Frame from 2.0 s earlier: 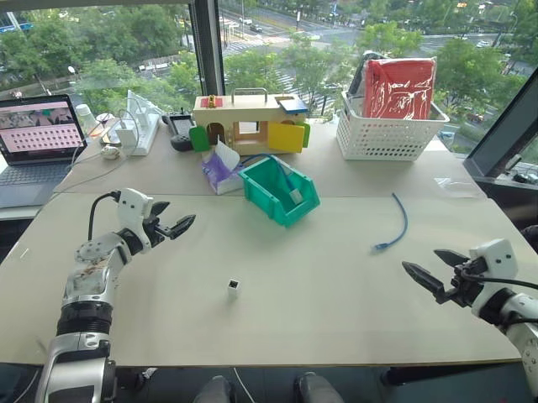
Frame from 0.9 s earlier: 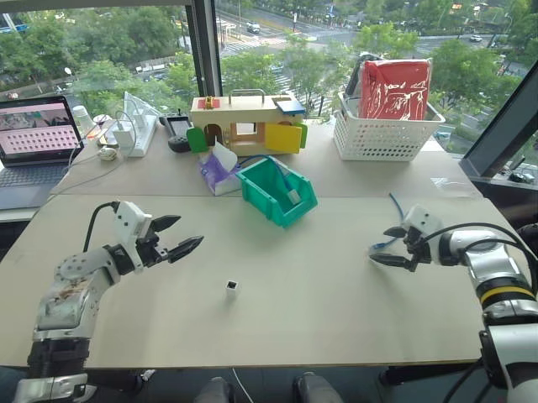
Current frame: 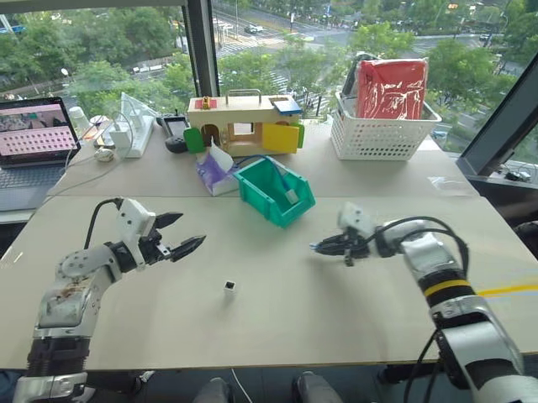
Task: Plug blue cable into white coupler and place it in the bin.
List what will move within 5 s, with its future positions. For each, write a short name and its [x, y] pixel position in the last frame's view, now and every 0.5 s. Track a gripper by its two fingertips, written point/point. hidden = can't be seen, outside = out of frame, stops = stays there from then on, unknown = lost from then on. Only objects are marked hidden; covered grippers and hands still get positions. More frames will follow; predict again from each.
blue network cable: [348, 235] [323, 258] [322, 258] [321, 258] [316, 241] [326, 226] [323, 233] [337, 223] [333, 226] [330, 228] [331, 221]
left gripper: [183, 213]/[206, 236] [237, 212]/[250, 243] [262, 228]/[268, 251] [275, 251]/[277, 261] [282, 244]/[283, 250] [294, 231]/[296, 238] [300, 233]/[302, 240] [303, 231]/[305, 238] [304, 231]/[307, 239] [305, 232]/[308, 238] [241, 198]/[253, 219]
right gripper: [314, 250]/[317, 245] [282, 266]/[288, 244] [310, 262]/[324, 235] [334, 268]/[356, 243] [332, 267]/[356, 262] [319, 231]/[331, 236] [311, 227]/[321, 248] [304, 225]/[313, 250] [307, 223]/[313, 245] [310, 227]/[312, 234] [312, 221]/[313, 227]

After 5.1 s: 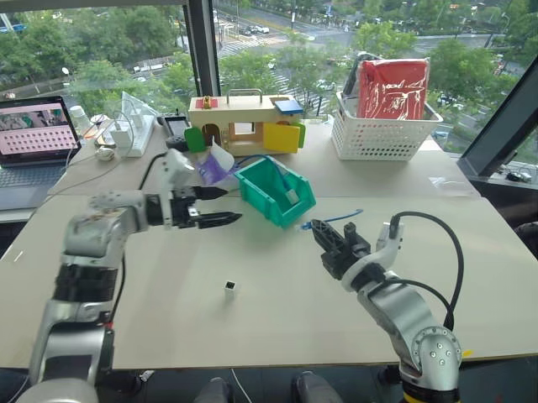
blue network cable: [331, 219] [329, 198] [328, 201] [337, 212] [339, 224] [341, 237] [335, 238] [330, 238] [327, 237] [325, 236] [321, 235]
white coupler: [233, 289] [233, 289] [233, 289] [252, 285] [276, 280] [300, 275] stops
left gripper: [228, 191]/[242, 215] [193, 265]/[216, 287] [225, 282]/[256, 299] [252, 280]/[276, 294] [279, 278]/[294, 289] [306, 275]/[312, 285] stops
right gripper: [312, 220]/[314, 226] [309, 209]/[312, 214] [308, 217]/[310, 221] [317, 227]/[319, 232] [317, 240]/[318, 246] [316, 254]/[317, 260] [311, 254]/[311, 260] [307, 254]/[308, 260] [305, 255]/[306, 261] stops

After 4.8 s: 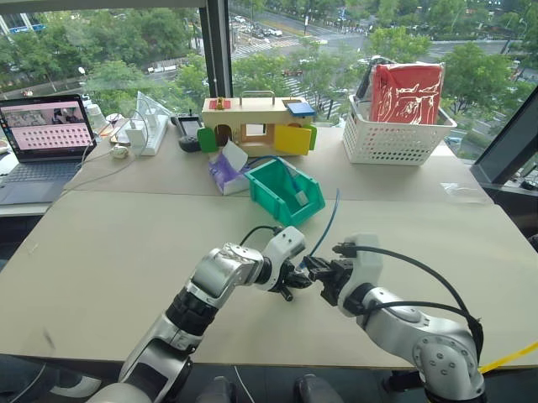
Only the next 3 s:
blue network cable: [324, 234] [317, 236] [309, 239] [337, 231] [335, 161] [305, 181] [304, 188]
white coupler: [298, 274] [298, 277] [296, 284] [315, 264] [314, 193] [297, 206] [297, 213]
left gripper: [306, 275]/[313, 283] [306, 278]/[312, 285] [303, 286]/[309, 294] [291, 275]/[306, 291] [280, 245]/[301, 266] [246, 219]/[273, 235] [228, 201]/[256, 218]
right gripper: [304, 257]/[306, 264] [302, 260]/[303, 267] [297, 269]/[299, 275] [322, 248]/[325, 255] [322, 176]/[324, 182] [297, 166]/[315, 161] [347, 199]/[377, 188]

